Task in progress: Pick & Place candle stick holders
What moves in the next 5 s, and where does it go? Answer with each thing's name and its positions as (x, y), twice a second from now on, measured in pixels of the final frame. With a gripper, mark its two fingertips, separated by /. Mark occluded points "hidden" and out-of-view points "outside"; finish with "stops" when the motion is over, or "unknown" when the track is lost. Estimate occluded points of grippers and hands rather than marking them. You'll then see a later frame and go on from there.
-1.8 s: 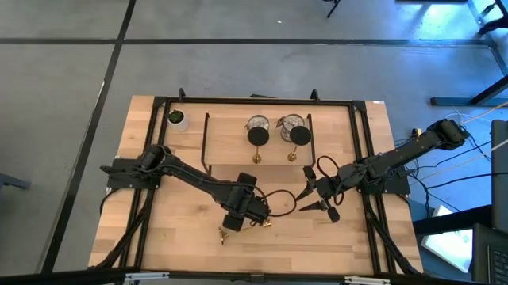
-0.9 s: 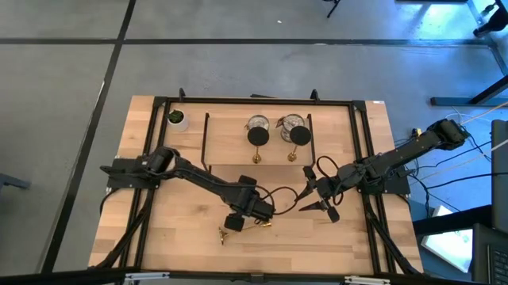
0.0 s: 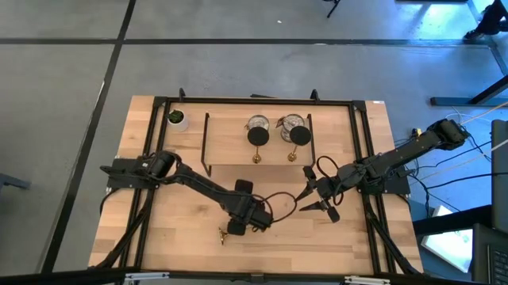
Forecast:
robot's left gripper: (244, 196)/(240, 216) (244, 198)/(241, 219) (241, 203)/(237, 224) (241, 205)/(239, 223) (243, 202)/(240, 221) (233, 192)/(232, 212) (223, 164)/(226, 184) (223, 145)/(227, 165) (222, 126)/(229, 144) (222, 118)/(230, 133) (227, 120)/(234, 135)

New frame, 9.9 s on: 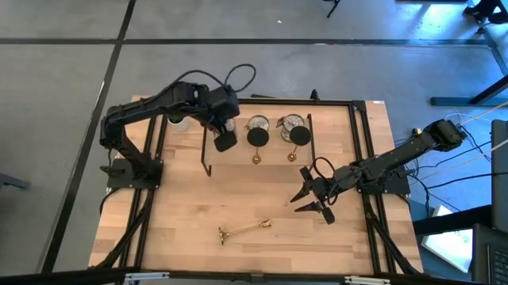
robot's left gripper: (227, 121)/(234, 140) (220, 117)/(227, 138) (220, 123)/(226, 143) (220, 138)/(225, 159) (219, 130)/(226, 151) (215, 125)/(221, 142) (217, 122)/(220, 133) (229, 119)/(233, 131) (229, 116)/(233, 129) (227, 115)/(231, 128) (227, 119)/(232, 131)
robot's right gripper: (294, 211)/(290, 202) (294, 211)/(290, 202) (306, 227)/(299, 219) stops

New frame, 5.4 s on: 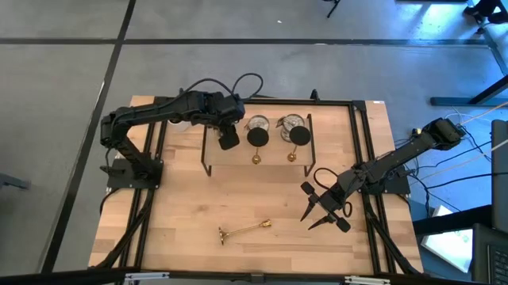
robot's left gripper: (230, 123)/(232, 131) (229, 135)/(229, 136) (227, 134)/(228, 135) (228, 130)/(229, 135) (231, 123)/(234, 134) (233, 122)/(237, 134) (233, 127)/(235, 134) (232, 134)/(233, 136) (230, 134)/(230, 135) (233, 133)/(233, 135) (230, 127)/(232, 134)

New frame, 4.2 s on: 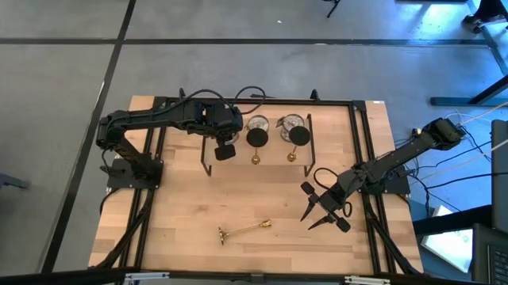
robot's left gripper: (230, 133)/(230, 135) (233, 132)/(233, 137) (228, 123)/(230, 131) (226, 164)/(225, 173) (219, 231)/(217, 239) (224, 243)/(223, 251) stops
robot's right gripper: (307, 229)/(300, 221) (307, 229)/(300, 221) (307, 229)/(300, 221) (310, 232)/(302, 224) (314, 256)/(306, 247) (280, 258)/(276, 248) (268, 248)/(264, 238) (253, 241)/(250, 231) (253, 238)/(251, 229) (251, 237)/(249, 228) (250, 233)/(248, 223)

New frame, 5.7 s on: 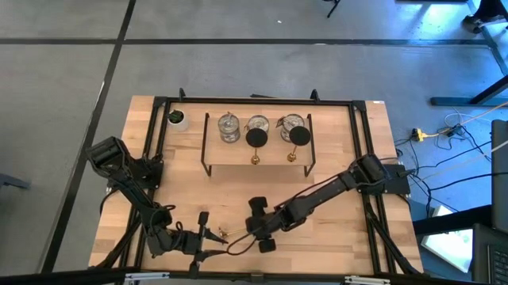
gold candlestick holder: (243, 230) (243, 230) (243, 230) (243, 230) (242, 228) (242, 225) (244, 225) (250, 232) (256, 239) (273, 246) (295, 251)
robot's left gripper: (228, 244)/(227, 252) (229, 244)/(228, 252) (229, 245)/(227, 252) (229, 245)/(227, 252) (229, 246)/(227, 253) (218, 257)/(216, 265) (207, 264)/(205, 272) (204, 272)/(201, 280) (214, 255)/(213, 263) (235, 222)/(237, 231) (263, 204)/(264, 213)
robot's right gripper: (250, 231)/(249, 222) (250, 232)/(249, 223) (251, 232)/(250, 225) (250, 230)/(250, 226) (249, 227)/(249, 226) (248, 225)/(247, 224) (249, 221)/(249, 220) (251, 207)/(251, 206) (268, 248)/(267, 246) (275, 231)/(274, 229) (288, 240)/(287, 239)

